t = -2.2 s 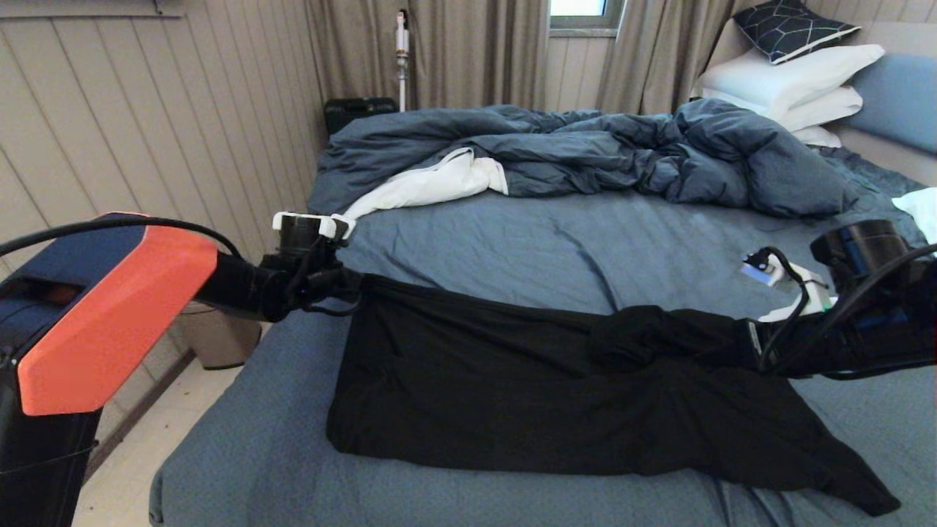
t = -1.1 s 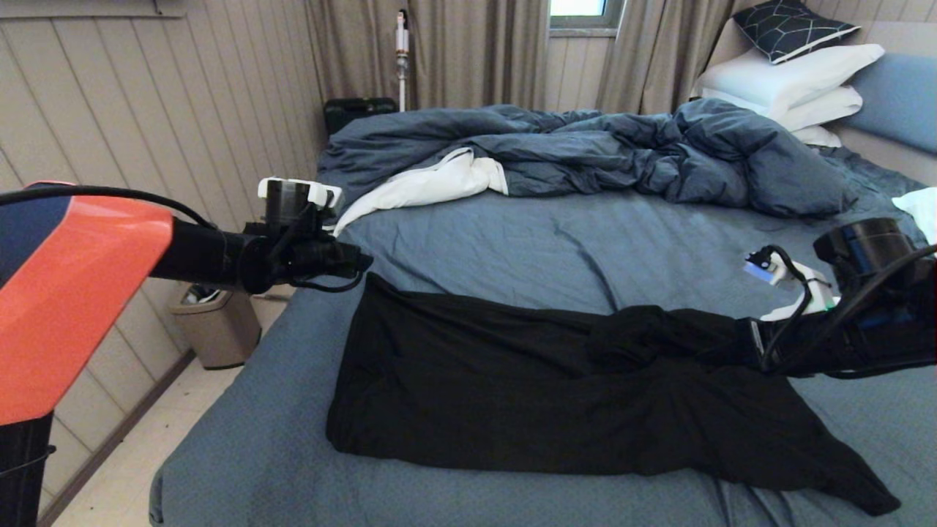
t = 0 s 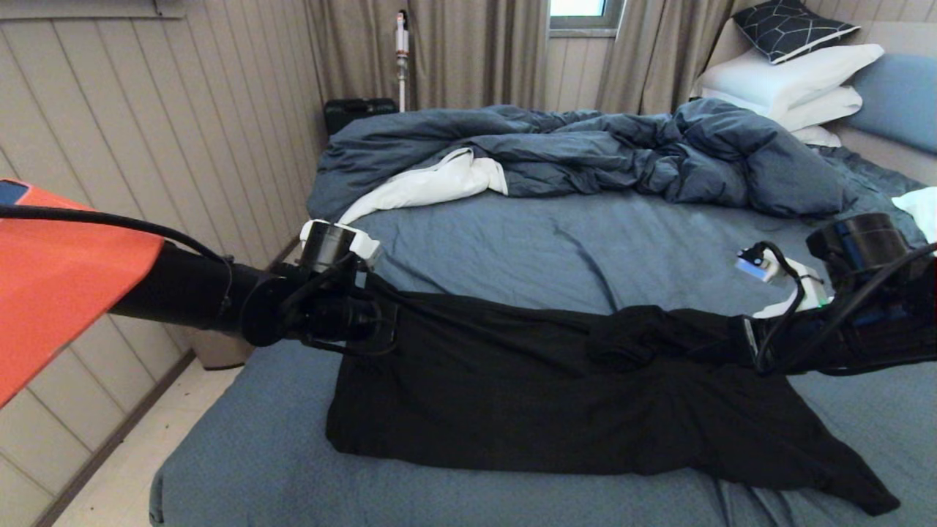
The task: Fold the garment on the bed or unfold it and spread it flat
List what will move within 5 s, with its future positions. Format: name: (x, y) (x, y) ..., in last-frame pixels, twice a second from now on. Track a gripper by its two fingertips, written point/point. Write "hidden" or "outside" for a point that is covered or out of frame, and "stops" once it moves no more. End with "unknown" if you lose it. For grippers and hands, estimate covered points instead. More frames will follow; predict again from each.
robot's left gripper: (384, 332)/(386, 332) (379, 363)/(380, 363) (382, 386)/(383, 386) (378, 366)/(402, 374) (351, 359)/(392, 383) (363, 369)/(381, 380) (368, 383)/(369, 384) (369, 494)/(371, 496) outside outside (368, 470)/(421, 519)

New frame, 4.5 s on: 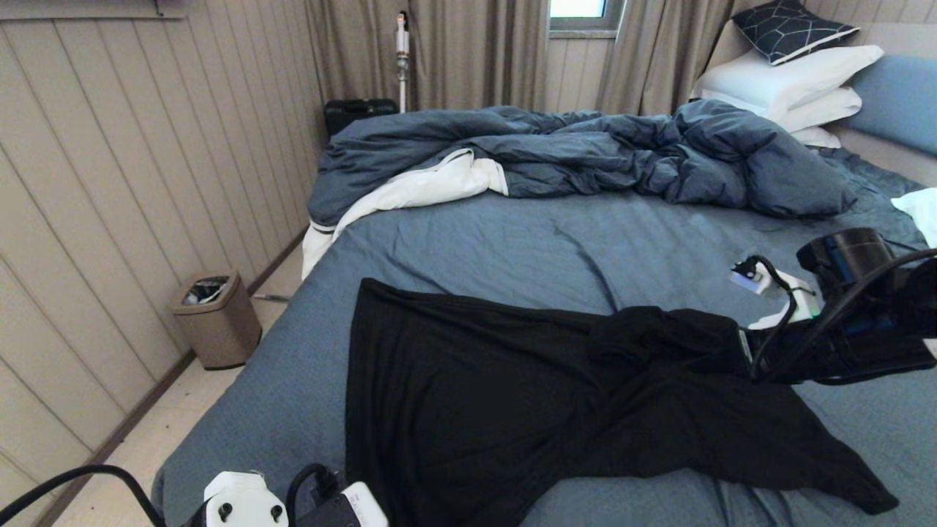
black T-shirt: (571, 401) (571, 401) (571, 401) (571, 401) (571, 401) (571, 401) (574, 401) (577, 404) (582, 409) (584, 414) (584, 416)
robot's left gripper: outside (369, 485)/outside (317, 384)/(381, 383) (297, 396)/(366, 391) (299, 407)/(369, 402) stops
robot's right gripper: (690, 374)/(692, 374) (690, 371)/(691, 371) (731, 358)/(739, 358) (734, 369)/(780, 373) (722, 374)/(774, 379) (744, 371)/(746, 371) (764, 369)/(766, 369) (854, 446)/(857, 446) outside outside outside

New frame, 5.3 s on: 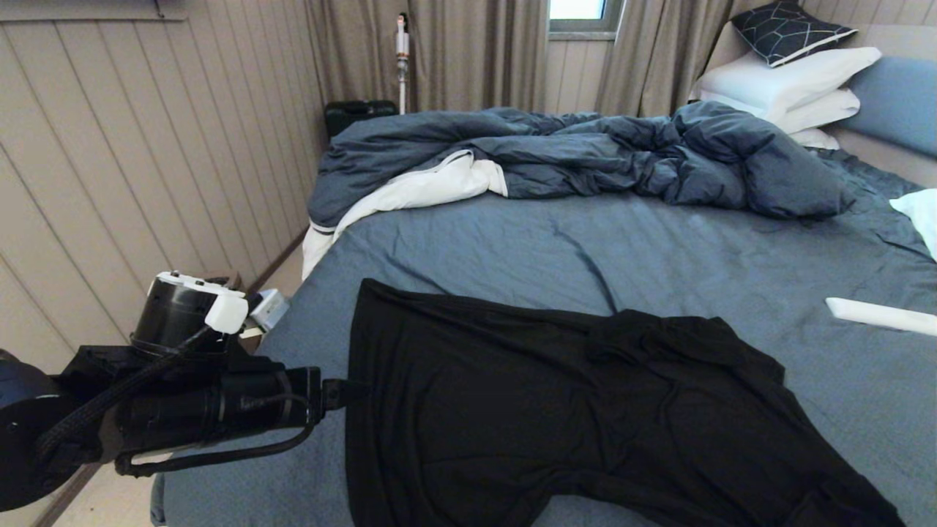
robot's left gripper: (294, 407)/(364, 401) (294, 406)/(364, 400) (301, 372)/(363, 361) (345, 343)/(348, 343) (374, 338)/(375, 338) (382, 341)/(383, 340) (382, 341)/(383, 341) (382, 342)/(383, 341) (382, 342)/(384, 342) (381, 331)/(382, 331) (376, 315)/(377, 315)
robot's right gripper: outside outside (870, 442)/(936, 443) (831, 360)/(833, 361) (733, 339)/(735, 339) (680, 335)/(682, 335) (668, 329)/(704, 329) (667, 339)/(688, 339) (674, 316)/(676, 316) (668, 254)/(669, 254) (673, 235)/(674, 235)

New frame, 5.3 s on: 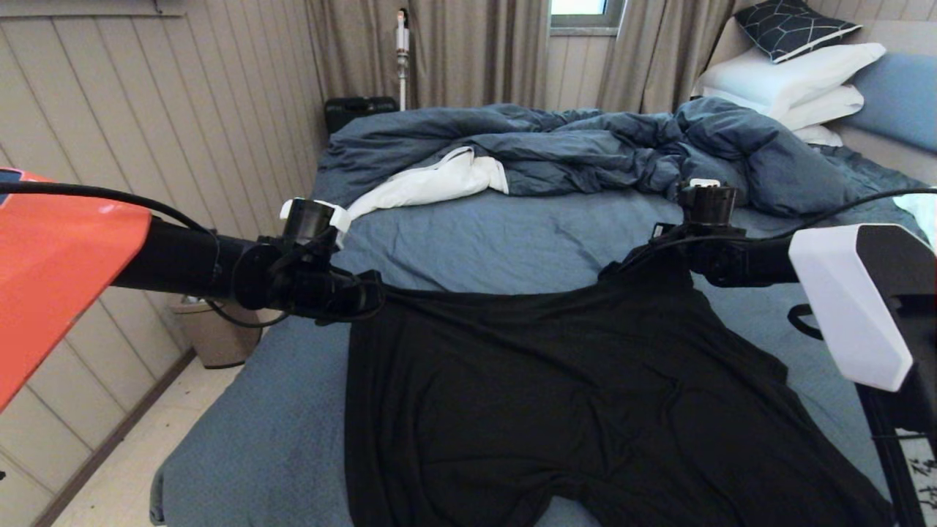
robot's left gripper: (375, 314)/(376, 314) (375, 314)/(376, 314) (373, 312)/(374, 312) (358, 302)/(359, 302) (358, 301)/(359, 301) (359, 306)/(360, 306) (347, 312)/(373, 305) (344, 321)/(385, 311) (349, 324)/(394, 313) (351, 325)/(399, 315) (360, 327)/(389, 320)
robot's right gripper: (677, 236)/(679, 236) (676, 242)/(689, 244) (664, 233)/(705, 238) (702, 269)/(703, 270) (708, 283)/(710, 283) (686, 281)/(718, 290) (675, 286)/(721, 298) (666, 294)/(718, 308) (665, 300)/(706, 311) (685, 307)/(687, 308) (684, 307)/(686, 308)

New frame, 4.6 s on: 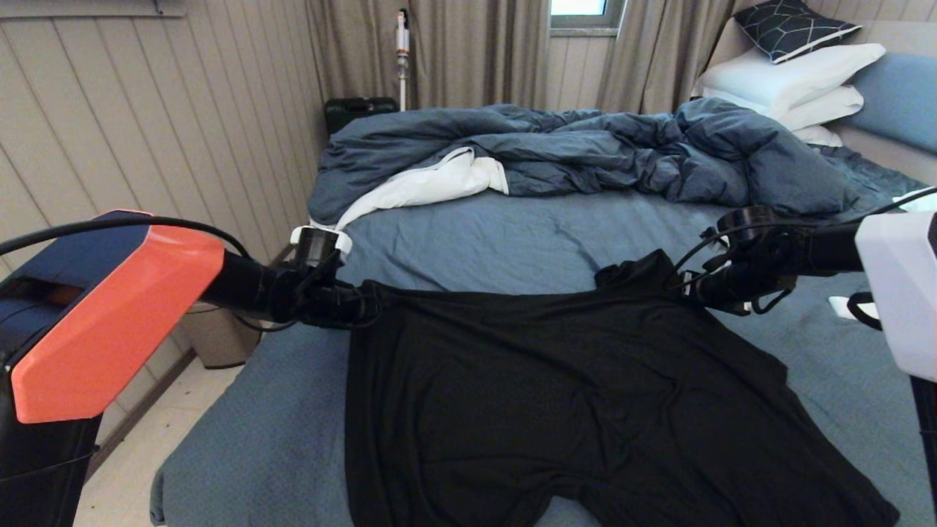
robot's left gripper: (351, 326)/(399, 315) (363, 326)/(387, 321) (372, 307)/(373, 307) (368, 277)/(369, 277) (355, 262)/(356, 262) (351, 260)/(352, 260) (342, 275)/(345, 274) (328, 274)/(357, 271) (322, 272)/(361, 268) stops
robot's right gripper: (685, 307)/(686, 308) (684, 307)/(686, 308) (685, 292)/(687, 293) (690, 268)/(692, 268) (687, 256)/(688, 257) (679, 252)/(681, 252) (674, 263)/(675, 263) (674, 263)/(676, 264) (671, 263)/(673, 263) (668, 264)/(672, 264) (654, 262)/(688, 265)

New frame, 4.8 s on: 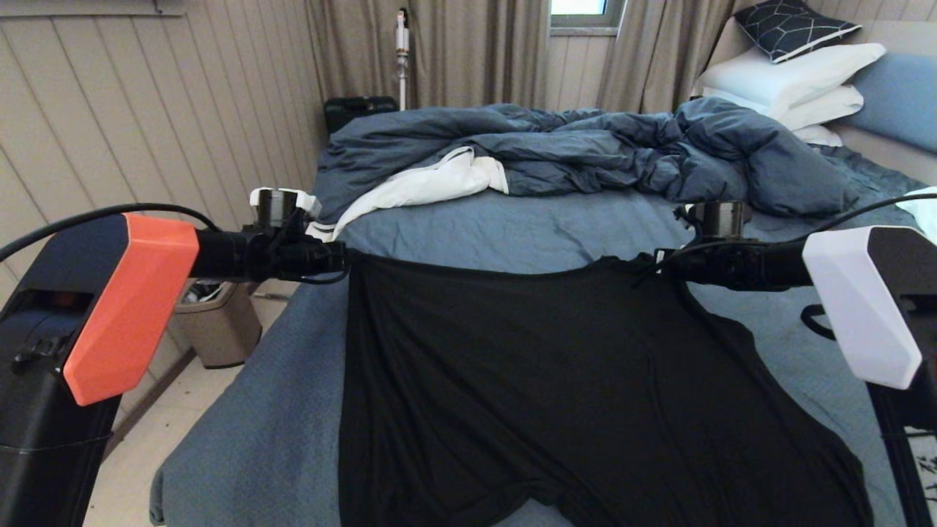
robot's left gripper: (317, 269)/(362, 264) (315, 267)/(362, 261) (306, 249)/(356, 240) (302, 298)/(329, 293) (302, 431)/(303, 431) (306, 453)/(327, 451) (291, 469)/(339, 464) (267, 457)/(322, 449) (254, 455)/(313, 451) (285, 474)/(345, 475) (313, 470)/(379, 470)
robot's right gripper: (657, 264)/(683, 266) (651, 262)/(693, 266) (657, 245)/(710, 251) (695, 265)/(712, 268) (630, 347)/(632, 347) (651, 339)/(653, 340) (675, 337)/(677, 337) (689, 319)/(691, 319) (723, 309)/(725, 309) (736, 317)/(738, 318) (727, 312)/(729, 313)

